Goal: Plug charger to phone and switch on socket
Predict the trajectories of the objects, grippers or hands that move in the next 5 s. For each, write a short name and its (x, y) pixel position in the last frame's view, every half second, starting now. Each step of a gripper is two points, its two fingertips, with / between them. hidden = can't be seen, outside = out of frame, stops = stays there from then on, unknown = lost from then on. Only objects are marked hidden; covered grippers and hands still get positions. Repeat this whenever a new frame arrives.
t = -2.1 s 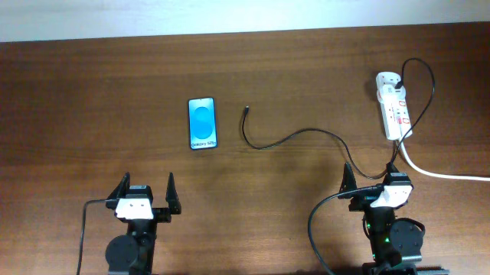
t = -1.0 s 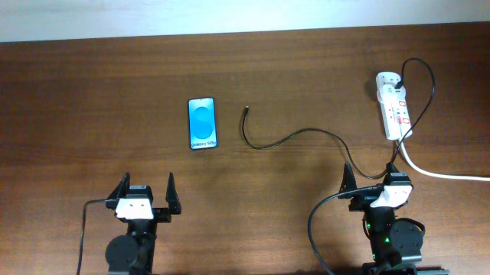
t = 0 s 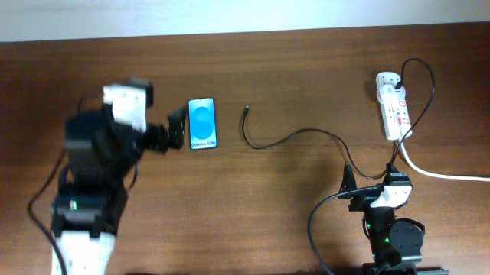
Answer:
blue-screen Galaxy phone: (202, 123) (202, 123) (202, 123) (202, 123) (202, 123) (202, 123) (202, 123) (203, 121) (205, 112) (225, 108) (229, 98)
robot's left gripper: (139, 102)/(182, 110) (148, 89)/(186, 88) (176, 105)/(211, 102) (192, 120)/(224, 119) (186, 126)/(218, 123) (188, 127)/(218, 123) (191, 126)/(215, 123) (191, 126)/(215, 123) (191, 110)/(216, 106) (217, 111)/(240, 96) (228, 111)/(246, 88)

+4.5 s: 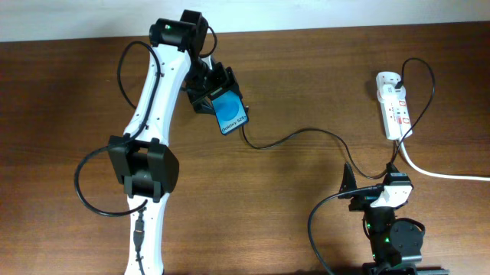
blue-screen Galaxy phone: (225, 108) (229, 98) (233, 89) (236, 84) (235, 84) (234, 86) (227, 94) (220, 105) (237, 110) (261, 114) (292, 93)
robot's left gripper: (217, 111)/(240, 96) (228, 111)/(246, 88) (229, 100)/(238, 70) (232, 97)/(239, 66) (231, 97)/(239, 67) (230, 99)/(239, 68) (217, 120)/(231, 97) (210, 115)/(223, 92) (233, 122)/(249, 100) (244, 121)/(257, 103) (269, 84)/(289, 64)
robot's right gripper: (348, 164)/(387, 163) (348, 164)/(387, 163) (348, 164)/(387, 163) (348, 164)/(387, 163) (348, 164)/(387, 163) (348, 164)/(387, 163) (336, 163)/(373, 159) (283, 108)/(297, 111) (249, 116)/(259, 123) (252, 121)/(252, 121) (315, 74)/(316, 74)

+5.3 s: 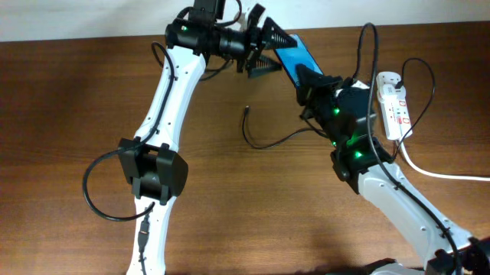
blue-screen Galaxy phone: (299, 64) (296, 58) (277, 50) (239, 48) (193, 51) (166, 53) (190, 56) (211, 59) (229, 62) (241, 63) (241, 63)
robot's left gripper: (281, 65)/(295, 43) (288, 46)/(293, 36) (287, 40)/(288, 39) (191, 50)/(192, 49) (164, 47)/(164, 46) (164, 48)/(165, 47) (170, 49)/(170, 49) (226, 49)/(226, 49) (241, 55)/(241, 54) stops
robot's right gripper: (298, 69)/(298, 69) (292, 62)/(292, 63) (289, 58)/(283, 72) (273, 116)/(296, 126) (238, 108)/(248, 111) (241, 113)/(245, 115) (250, 112)/(250, 112) (245, 125)/(245, 125) (246, 115)/(246, 115) stops

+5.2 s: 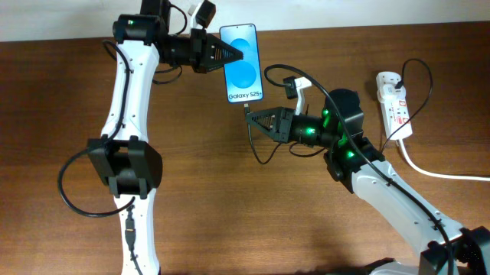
blue-screen Galaxy phone: (241, 63) (241, 62) (242, 62) (244, 62) (243, 66) (236, 79) (231, 104) (226, 123) (222, 126) stops
black charging cable: (339, 140) (339, 140) (339, 140) (339, 139) (338, 142) (334, 149) (332, 152) stops
robot's left gripper: (241, 54)/(241, 54) (242, 53)/(242, 53) (242, 53)/(242, 53) (245, 53)/(245, 53) (247, 55)/(247, 55) (238, 70)/(238, 70) (228, 107)/(228, 107) (227, 118)/(228, 117) (216, 125)/(223, 122) (202, 125)/(217, 121) (172, 54)/(198, 51)
robot's right gripper: (248, 117)/(248, 117) (248, 117)/(249, 117) (249, 115)/(249, 115) (252, 111)/(252, 111) (253, 112)/(253, 112) (256, 113)/(264, 115) (258, 123)/(268, 127) (258, 123)/(268, 127) (258, 123)/(268, 127) (258, 124)/(268, 128) (268, 136)/(287, 139)

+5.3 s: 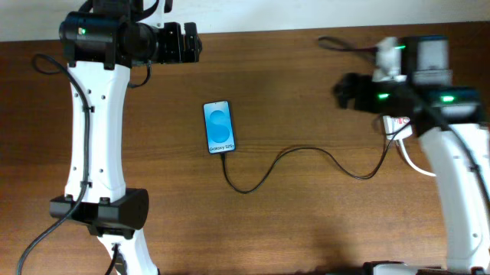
robot's right gripper: (334, 89)/(368, 95) outside (440, 87)/(462, 111) (436, 94)/(459, 118) (426, 93)/(451, 115) (405, 99)/(430, 119) (403, 100)/(431, 117) (400, 104)/(428, 121) (475, 62)/outside (433, 89)/outside (433, 73)/outside

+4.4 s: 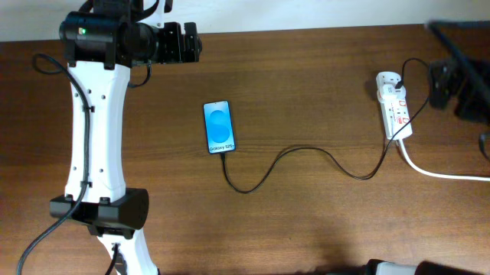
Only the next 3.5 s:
robot's left gripper: (159, 52)/(200, 47) (159, 52)/(200, 47) (159, 52)/(199, 47) (159, 52)/(200, 47) (150, 67)/(192, 67) (130, 160)/(173, 166) (134, 172)/(175, 178) (134, 172)/(175, 178)
robot's right gripper: (429, 64)/(485, 74) (435, 85)/outside (371, 142)/(418, 140) (351, 164)/(391, 163) stops

